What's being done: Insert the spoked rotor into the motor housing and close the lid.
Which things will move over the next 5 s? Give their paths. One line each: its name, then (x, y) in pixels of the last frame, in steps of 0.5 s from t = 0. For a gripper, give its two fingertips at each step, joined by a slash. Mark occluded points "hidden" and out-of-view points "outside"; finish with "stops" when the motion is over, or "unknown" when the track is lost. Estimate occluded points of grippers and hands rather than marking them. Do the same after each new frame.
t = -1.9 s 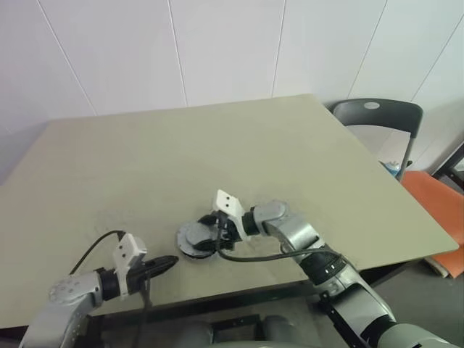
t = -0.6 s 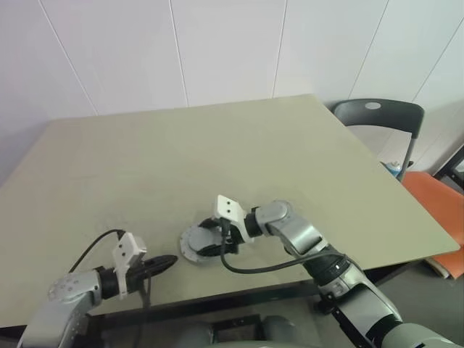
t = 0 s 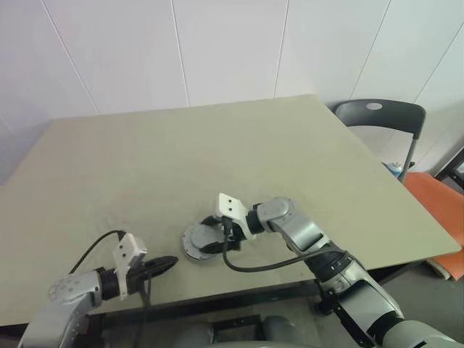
left gripper: (176, 257)/(178, 259) (175, 260)/(177, 261) (175, 259)/(177, 261) (175, 259)/(177, 260) (175, 258)/(177, 260) (174, 258)/(176, 260) (174, 258)/(176, 260) (174, 259)/(176, 260) (174, 257)/(176, 259) (173, 255)/(176, 256) (179, 242)/(182, 244)

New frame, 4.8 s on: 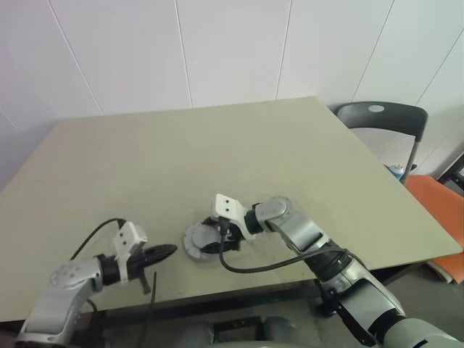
round grey lid: (203, 240) (204, 239) (205, 238) (206, 236) (207, 236) (210, 238) stops
round grey motor housing: (203, 243) (204, 242) (205, 242) (206, 241) (207, 242) (210, 241) stops
left gripper: (175, 246)/(177, 247) (187, 237)/(189, 238) (198, 227)/(201, 229) (196, 228)/(198, 230) (190, 233)/(192, 235) (195, 229)/(197, 231) (201, 225)/(203, 227) (208, 228)/(210, 230) (213, 230)/(216, 233) stops
right gripper: (200, 249)/(202, 223) (201, 248)/(203, 222) (202, 246)/(204, 221) (204, 246)/(207, 219) (206, 244)/(212, 218) (209, 242)/(214, 215) (207, 241)/(212, 214) (207, 240)/(212, 214) (208, 239)/(214, 213) (217, 237)/(221, 224) (225, 236)/(228, 235)

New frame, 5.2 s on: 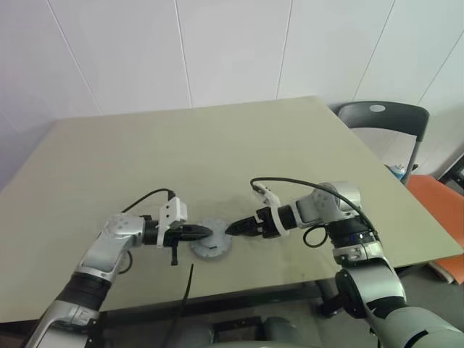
round grey lid: (211, 237) (207, 239) (200, 241) (194, 238) (187, 221) (180, 203) (178, 194) (178, 192) (179, 192) stops
round grey motor housing: (211, 241) (207, 243) (200, 245) (194, 242) (187, 224) (180, 207) (178, 198) (178, 195) (179, 196) stops
left gripper: (210, 231)/(212, 233) (209, 231)/(211, 233) (207, 230)/(209, 233) (200, 224)/(202, 226) (174, 210)/(177, 211) (149, 195)/(151, 197) (137, 187)/(140, 193) (145, 190)/(148, 207) (158, 191)/(160, 210) (168, 188)/(169, 210) (170, 185)/(172, 203)
right gripper: (225, 231)/(227, 233) (212, 236)/(215, 238) (207, 241)/(210, 243) (206, 239)/(209, 241) (200, 219)/(203, 223) (193, 200)/(197, 205) (191, 190)/(194, 195) (191, 188)/(194, 193) (191, 187)/(195, 193) stops

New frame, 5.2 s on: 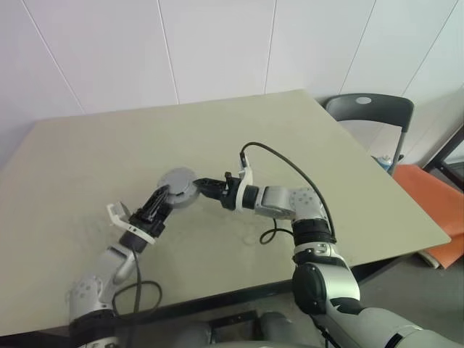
round grey lid: (178, 186) (151, 185) (117, 183) (90, 184) (88, 197) (88, 206) (92, 208) hidden (94, 208) (83, 212) (83, 212)
round grey motor housing: (178, 190) (151, 189) (118, 186) (91, 187) (89, 200) (89, 209) (93, 211) hidden (95, 211) (83, 215) (83, 215)
left gripper: (169, 185)/(173, 199) (143, 185)/(146, 196) (111, 182)/(114, 192) (86, 183)/(88, 192) (86, 194)/(88, 203) (93, 202)/(95, 210) (106, 198)/(115, 203) (67, 178)/(108, 171) (41, 176)/(85, 167) (135, 158)/(162, 165) (167, 170)/(188, 185)
right gripper: (192, 182)/(196, 187) (191, 177)/(196, 186) (189, 172)/(195, 185) (187, 168)/(195, 184) (185, 169)/(193, 184) (184, 169)/(192, 185) (185, 171)/(194, 186) (189, 172)/(199, 183) (186, 175)/(193, 180) (196, 172)/(215, 163) (210, 183)/(226, 163)

